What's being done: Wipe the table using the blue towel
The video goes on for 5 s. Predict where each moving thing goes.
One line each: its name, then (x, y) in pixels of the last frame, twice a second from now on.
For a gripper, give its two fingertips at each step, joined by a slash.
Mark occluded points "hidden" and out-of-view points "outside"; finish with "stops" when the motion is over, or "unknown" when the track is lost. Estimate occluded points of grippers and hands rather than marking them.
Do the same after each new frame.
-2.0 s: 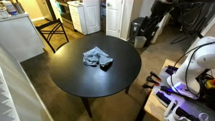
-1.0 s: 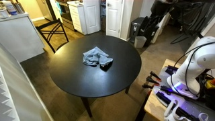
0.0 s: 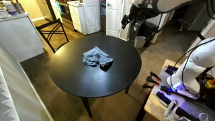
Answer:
blue towel: (97, 57) (97, 57) (97, 57) (97, 57) (97, 57) (97, 57) (97, 57) (97, 57) (97, 57) (97, 57) (100, 54)
gripper: (133, 25)/(124, 28) (123, 34)/(115, 37) (119, 36)/(110, 39) (118, 37)/(109, 40) (111, 47)/(104, 49) (107, 54)/(100, 55) (106, 55)/(99, 57) (106, 56)/(100, 59) (105, 59)/(100, 61) (102, 61)/(101, 61) (107, 57)/(107, 58)

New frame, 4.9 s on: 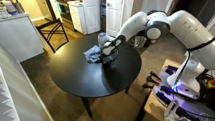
blue towel: (98, 55) (107, 51) (112, 51) (106, 56) (95, 66) (91, 69) (93, 63) (104, 52) (108, 50) (103, 57) (94, 65)
gripper: (105, 59)/(105, 59) (113, 54)/(113, 55) (120, 54)/(119, 54) (110, 59)/(110, 59) (100, 70)/(100, 71) (96, 79)/(96, 79) (103, 67)/(103, 67) (113, 58)/(113, 58) (117, 55)/(116, 55) (109, 61)/(108, 62) (100, 75)/(100, 75)

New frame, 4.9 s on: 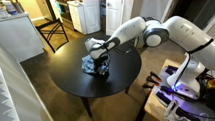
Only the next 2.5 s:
blue towel: (95, 65) (93, 65) (90, 65) stops
gripper: (102, 71)/(102, 71) (99, 78)/(99, 78) (101, 66)/(99, 67) (101, 64)/(96, 67) (104, 64)/(96, 67) (109, 62)/(101, 64)

